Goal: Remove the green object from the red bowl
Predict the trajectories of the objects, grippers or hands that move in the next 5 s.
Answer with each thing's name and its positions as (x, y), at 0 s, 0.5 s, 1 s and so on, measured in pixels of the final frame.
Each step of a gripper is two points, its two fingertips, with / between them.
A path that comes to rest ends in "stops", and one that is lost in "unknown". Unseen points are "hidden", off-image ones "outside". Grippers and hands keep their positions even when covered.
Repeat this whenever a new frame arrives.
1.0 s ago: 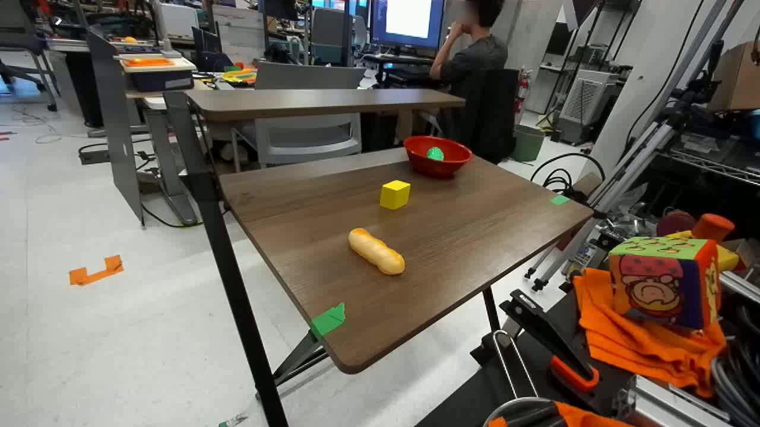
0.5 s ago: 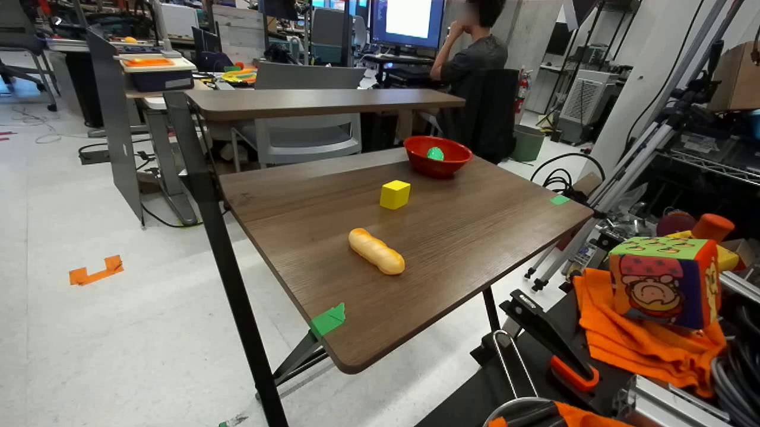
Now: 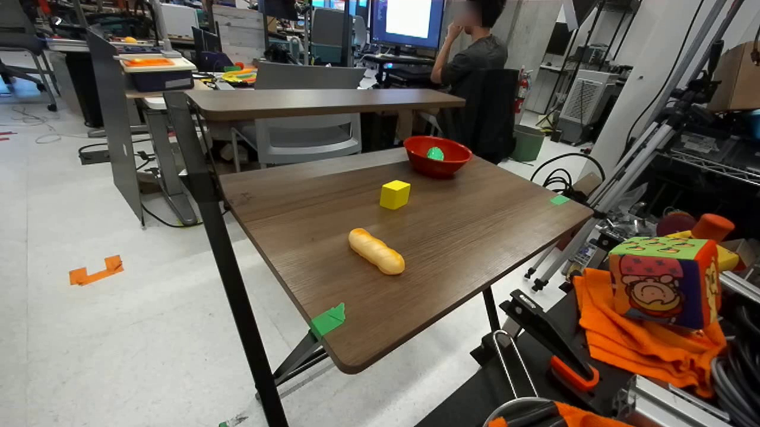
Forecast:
green bumpy toy vegetable: (436, 157) (436, 157) (436, 157) (436, 157) (436, 157) (436, 157) (435, 157) (433, 156) (428, 154) (424, 152) (420, 144)
gripper: outside outside (499, 4)/outside (467, 55)/(418, 42) (456, 97)/(413, 88) (453, 124)/(415, 119) (449, 141)/(412, 138) (447, 148)/(410, 146) (446, 157)/(409, 157) (439, 163)/(416, 165) (432, 156)/(415, 158)

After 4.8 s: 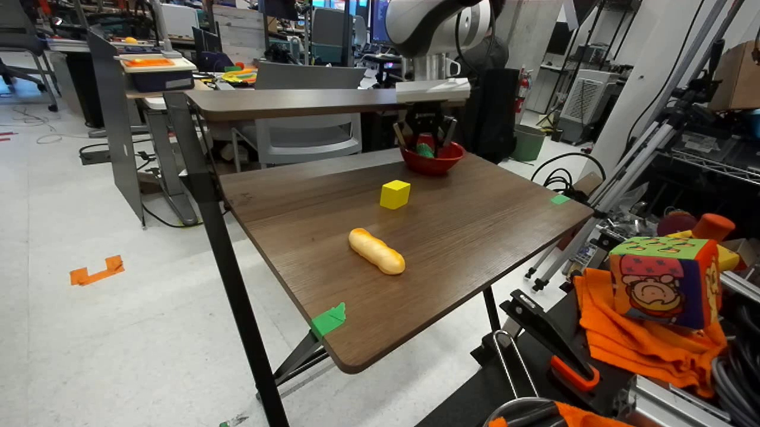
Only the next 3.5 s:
green bumpy toy vegetable: (425, 152) (413, 132) (401, 111) (429, 142) (457, 173) (483, 192) (498, 202) (499, 204)
gripper: (435, 162)/(417, 164) (420, 130)/(401, 132) (412, 118)/(392, 123) (447, 159)/(428, 168) (466, 179)/(446, 185) (496, 195)/(479, 205) (509, 196)/(485, 215) (514, 152)/(476, 171)

